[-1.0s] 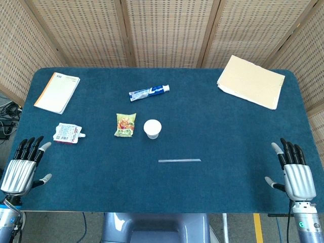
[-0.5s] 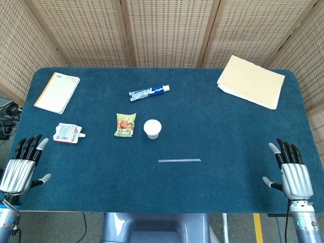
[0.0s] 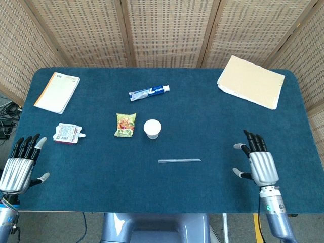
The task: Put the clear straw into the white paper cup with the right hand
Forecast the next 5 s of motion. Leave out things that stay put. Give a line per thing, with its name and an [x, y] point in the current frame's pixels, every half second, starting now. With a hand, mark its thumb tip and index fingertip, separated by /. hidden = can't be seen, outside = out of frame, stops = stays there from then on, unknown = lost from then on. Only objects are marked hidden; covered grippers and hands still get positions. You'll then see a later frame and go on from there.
clear straw: [180, 160] [180, 160] [180, 160] [180, 160] [180, 161] [180, 161] [181, 158] [180, 142] [178, 116] [170, 105] [160, 108]
left robot hand: [49, 174]/[46, 138] [46, 172]/[41, 136] [45, 171]/[41, 135] [45, 171]/[41, 135] [45, 171]/[41, 135] [45, 171]/[41, 135] [45, 171]/[40, 135] [44, 171]/[40, 135] [44, 170]/[38, 134] [44, 170]/[39, 134] [45, 171]/[40, 136]
right robot hand: [233, 169]/[234, 146] [193, 161]/[193, 150] [182, 163]/[182, 154] [175, 164]/[175, 157] [174, 164]/[174, 158] [174, 163]/[175, 160] [175, 160]/[176, 157] [175, 143]/[176, 140] [175, 117]/[176, 114] [169, 104]/[169, 101] [159, 106]/[160, 103]

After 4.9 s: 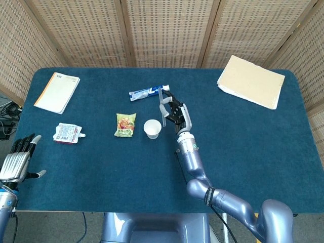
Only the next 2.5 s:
clear straw: [162, 107] [153, 110] [148, 112] [146, 117] [146, 120] [147, 120]
right robot hand: [161, 105]/[161, 102] [152, 108]/[152, 105] [146, 110]/[147, 107] [144, 112]/[145, 105] [158, 115]/[159, 104] [193, 134]/[195, 113]

